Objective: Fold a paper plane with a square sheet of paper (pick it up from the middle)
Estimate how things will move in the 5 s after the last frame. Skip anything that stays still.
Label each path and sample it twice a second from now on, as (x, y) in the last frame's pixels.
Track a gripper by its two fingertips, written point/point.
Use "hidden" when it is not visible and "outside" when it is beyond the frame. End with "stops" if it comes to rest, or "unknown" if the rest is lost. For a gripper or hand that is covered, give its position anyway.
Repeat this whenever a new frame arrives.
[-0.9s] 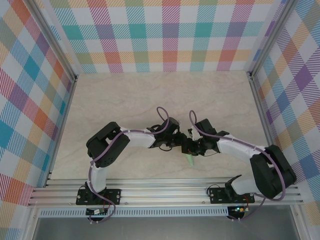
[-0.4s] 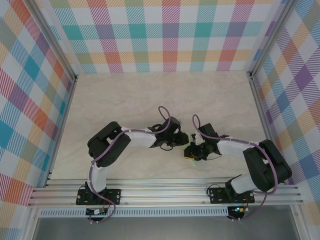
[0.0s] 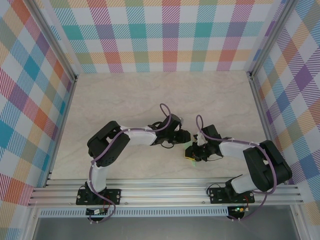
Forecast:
robot's left gripper: (184, 139)/(189, 138) (183, 137)/(188, 136) (181, 135)/(186, 134) (174, 127)/(179, 126) (173, 126)/(182, 124) (178, 143)/(184, 143) (176, 148)/(177, 148) stops
robot's right gripper: (184, 156)/(186, 157) (186, 157)/(187, 157) (187, 158)/(187, 158) (186, 158)/(187, 158) (194, 140)/(201, 143) (196, 147)/(204, 150) (190, 151)/(196, 154) (187, 151)/(192, 153) (187, 151)/(193, 152) (185, 152)/(191, 153) (186, 155)/(190, 156)

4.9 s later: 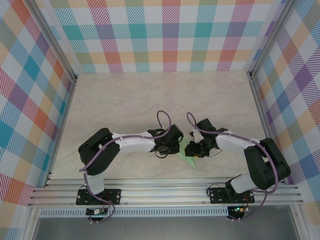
green paper plane: (186, 148) (183, 143) (180, 138) (178, 135) stops
robot's left gripper: (174, 150)/(175, 150) (173, 147)/(176, 147) (153, 143)/(160, 141) (141, 144)/(149, 141) (140, 145)/(147, 142) (140, 145)/(147, 142) (136, 144)/(146, 141) (105, 137)/(124, 131) (90, 131)/(109, 125) (97, 126)/(115, 123) (100, 122)/(117, 120)
robot's right gripper: (186, 155)/(190, 156) (188, 155)/(189, 155) (186, 142)/(186, 142) (176, 143)/(178, 143) (176, 144)/(177, 144) (173, 141)/(180, 141) (184, 125)/(199, 124) (216, 130)/(235, 132) (209, 120)/(227, 119) (211, 117)/(228, 117) (211, 116)/(227, 116)

